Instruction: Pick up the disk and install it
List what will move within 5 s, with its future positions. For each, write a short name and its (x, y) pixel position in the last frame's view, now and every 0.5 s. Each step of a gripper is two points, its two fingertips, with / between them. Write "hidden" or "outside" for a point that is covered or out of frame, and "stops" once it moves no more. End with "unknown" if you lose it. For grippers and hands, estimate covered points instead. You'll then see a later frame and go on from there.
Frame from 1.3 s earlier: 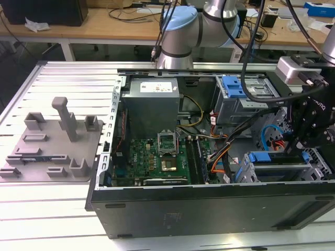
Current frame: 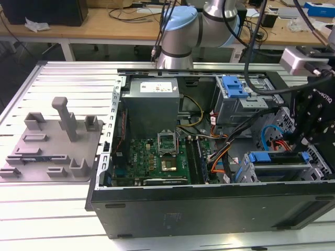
gripper: (296, 141)/(300, 146) (301, 135)/(305, 140) (306, 128)/(311, 133) (307, 127)/(311, 133) (307, 127)/(311, 132) (307, 127)/(311, 132) (307, 127)/(312, 132) (305, 124)/(310, 129) (306, 125)/(311, 130) (302, 120)/(307, 125) (300, 119)/(305, 124)

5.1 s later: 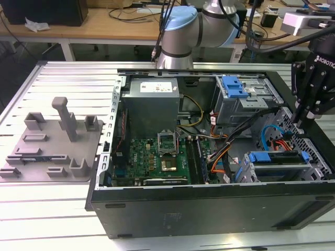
gripper: (300, 120)/(304, 124) (297, 123)/(302, 127) (295, 124)/(299, 128) (293, 123)/(301, 130) (295, 126)/(302, 133) (296, 127)/(303, 134) (292, 128)/(299, 135) (289, 128)/(296, 135) (288, 128)/(294, 135) (288, 130)/(292, 134) (289, 131)/(293, 135)

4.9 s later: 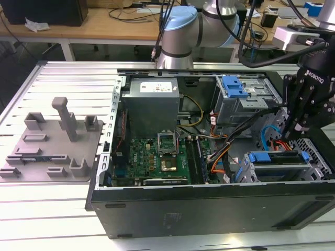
gripper: (289, 131)/(293, 135) (289, 132)/(293, 135) (290, 133)/(292, 135) (290, 133)/(292, 135) (289, 133)/(291, 135) (290, 134)/(291, 137) (291, 137)/(292, 139) (290, 137)/(292, 139) (290, 137)/(291, 139) stops

